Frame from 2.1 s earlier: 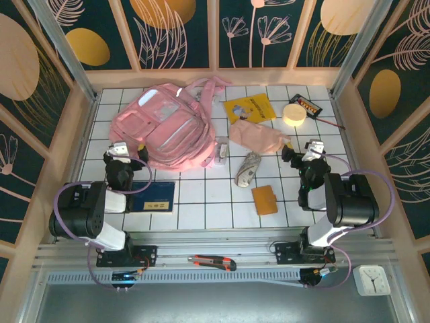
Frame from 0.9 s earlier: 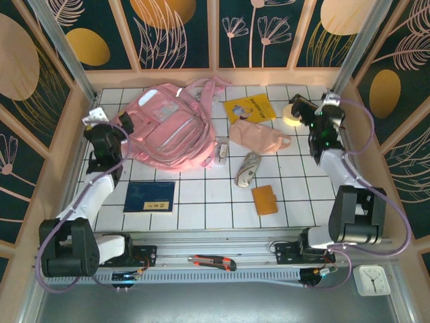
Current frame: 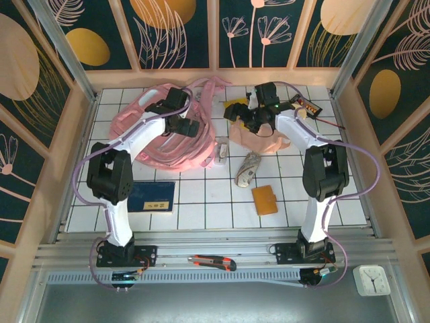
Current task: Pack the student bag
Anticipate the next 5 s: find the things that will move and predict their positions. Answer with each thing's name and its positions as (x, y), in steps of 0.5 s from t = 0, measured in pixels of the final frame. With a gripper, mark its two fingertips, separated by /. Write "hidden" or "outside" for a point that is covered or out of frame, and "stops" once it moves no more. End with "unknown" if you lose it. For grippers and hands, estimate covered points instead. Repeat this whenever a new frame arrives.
pink backpack: (167, 127) (167, 127) (166, 126) (169, 126) (180, 128) (178, 131) (179, 137) (178, 141) stops
robot's left gripper: (170, 123)/(192, 129) (178, 125)/(196, 131) (185, 130)/(193, 132) (186, 123)/(186, 123) (186, 113)/(187, 114) (178, 108)/(179, 109) (176, 118)/(176, 119) (172, 123)/(172, 123) stops
robot's right gripper: (225, 117)/(240, 125) (229, 126)/(244, 134) (231, 128)/(246, 136) (233, 118)/(248, 124) (219, 116)/(231, 113) (193, 155)/(203, 147) (229, 137)/(238, 122) (222, 147)/(227, 133) (219, 140)/(224, 128) (218, 140)/(222, 131) (218, 136)/(221, 130)

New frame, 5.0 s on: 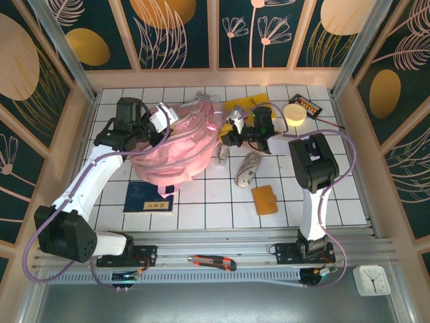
pink backpack: (176, 142) (177, 142) (178, 142) (179, 143) (181, 143) (185, 139) (187, 135) (182, 133) (184, 132) (187, 132) (196, 136)
robot's left gripper: (171, 125)/(172, 125) (171, 125)/(172, 125) (169, 126)/(170, 127) (169, 126)/(169, 126) (178, 129)/(178, 130) (190, 122)/(191, 122) (196, 110)/(196, 110) (197, 112)/(197, 113) (201, 111)/(201, 111) (205, 103)/(205, 104) (207, 101)/(208, 101)
robot's right gripper: (218, 136)/(221, 130) (219, 134)/(220, 133) (224, 133)/(224, 132) (225, 136)/(225, 136) (226, 143)/(226, 143) (219, 155)/(219, 155) (206, 156)/(206, 156) (183, 170)/(183, 170) (166, 169)/(167, 169) (156, 160)/(158, 157) (166, 166)/(177, 151)

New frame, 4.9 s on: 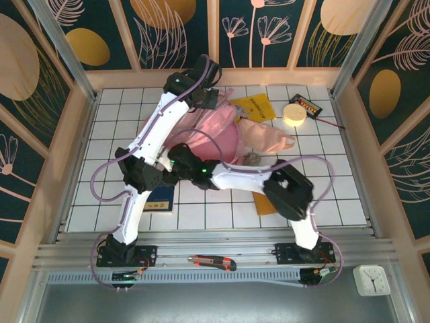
pink backpack: (195, 135) (200, 138) (200, 138) (201, 134) (202, 132) (202, 131) (202, 129) (202, 129) (200, 129) (194, 130) (192, 132)
robot's left gripper: (206, 101)/(206, 101) (207, 101)/(208, 101) (208, 101)/(208, 101) (190, 97)/(211, 100) (157, 154)/(173, 155) (167, 157)/(175, 156) (173, 155)/(177, 155) (159, 151)/(160, 151) (145, 138)/(160, 138) (170, 100)/(190, 108) (181, 100)/(181, 101)
robot's right gripper: (157, 174)/(166, 160) (212, 130)/(228, 128) (218, 126)/(226, 134) (215, 118)/(215, 119) (209, 99)/(209, 99) (206, 94)/(207, 94) (201, 92)/(201, 93) (201, 92)/(201, 92) (199, 91)/(199, 92) (187, 93)/(187, 94) (197, 97)/(203, 102)

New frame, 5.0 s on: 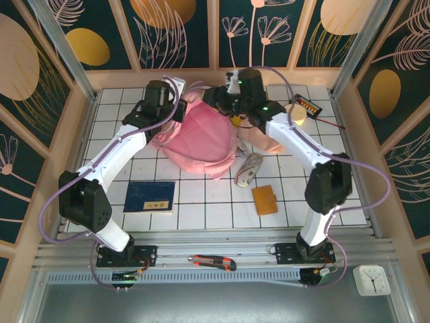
pink backpack: (192, 132) (186, 131) (183, 131) (181, 130) (179, 130) (178, 130) (177, 130) (176, 130) stops
dark blue book: (150, 196) (150, 196) (150, 196) (149, 197) (147, 197) (148, 197) (153, 198) (156, 198) (154, 197) (177, 200) (198, 202)
robot's left gripper: (180, 101)/(180, 101) (179, 112)/(180, 112) (178, 120)/(178, 121) (176, 122)/(176, 122) (174, 125)/(175, 126) (171, 126)/(172, 126) (170, 126)/(170, 126) stops
robot's right gripper: (202, 98)/(207, 102) (190, 167)/(198, 167) (174, 191)/(184, 191) (168, 192)/(178, 194) (161, 198)/(171, 201) (163, 199)/(174, 202) (175, 198)/(186, 200) (177, 201)/(188, 204) (175, 202)/(182, 203) (188, 197)/(188, 197) (235, 194)/(235, 194)

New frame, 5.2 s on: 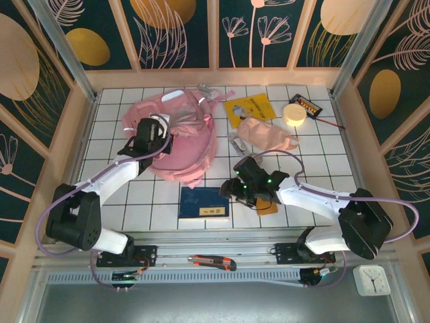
pink backpack: (173, 133) (167, 135) (162, 137) (162, 137) (162, 137) (161, 137) (162, 136) (163, 136) (163, 135) (163, 134) (159, 134)
dark blue book: (204, 203) (200, 203) (195, 203) (186, 203) (178, 204) (188, 197) (189, 183) (187, 168) (184, 152) (176, 139) (172, 137)
robot's left gripper: (166, 135)/(166, 135) (168, 157)/(169, 157) (172, 163)/(173, 163) (174, 163)/(174, 163) (174, 163)/(175, 163) (170, 159)/(171, 159) (167, 149)/(167, 149) (165, 138)/(165, 138) (164, 131)/(164, 131) (170, 130)/(170, 130) (170, 130)/(170, 130)
robot's right gripper: (224, 194)/(237, 199) (219, 201)/(232, 206) (211, 199)/(218, 202) (198, 193)/(204, 195) (195, 199)/(198, 200) (203, 194)/(203, 195) (212, 177)/(212, 177) (191, 157)/(191, 157) (198, 147)/(199, 147) (187, 136)/(187, 136) (192, 131)/(203, 138)

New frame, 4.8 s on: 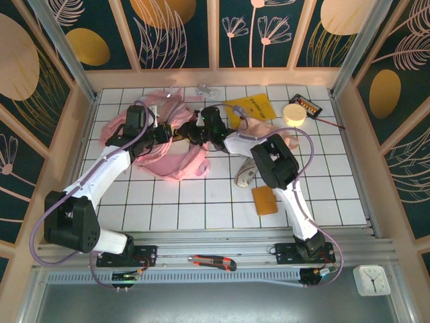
dark blue book: (167, 135) (177, 140) (178, 140) hidden hidden hidden hidden hidden hidden hidden hidden
yellow picture book: (250, 110) (250, 110) (250, 110) (250, 110) (250, 110) (246, 111) (238, 112) (235, 112) (233, 111) stops
peach fabric pouch: (265, 136) (265, 136) (265, 136) (265, 136) (265, 136) (264, 137) (259, 141) (256, 144) stops
grey and white stapler: hidden (239, 145) (239, 145) (239, 145) (239, 145) (239, 146) (235, 151) (227, 155) stops
pale yellow tape roll: (294, 114) (294, 114) (294, 114) (297, 115) (302, 117) (305, 118) stops
robot's left gripper: (169, 130)/(169, 130) (170, 131)/(170, 131) (170, 131)/(170, 130) (171, 138)/(171, 137) (162, 135)/(178, 131) (176, 107)/(193, 103) (197, 114)/(211, 109) (208, 100)/(220, 96) (209, 107)/(220, 103) stops
robot's right gripper: (176, 132)/(180, 135) (209, 121)/(220, 129) (265, 100)/(276, 109) (271, 98)/(281, 107) (272, 96)/(282, 104) (267, 102)/(278, 110) (245, 120)/(255, 128) (253, 109)/(260, 117) (246, 115)/(253, 122) (248, 116)/(253, 121) (248, 116)/(250, 119)

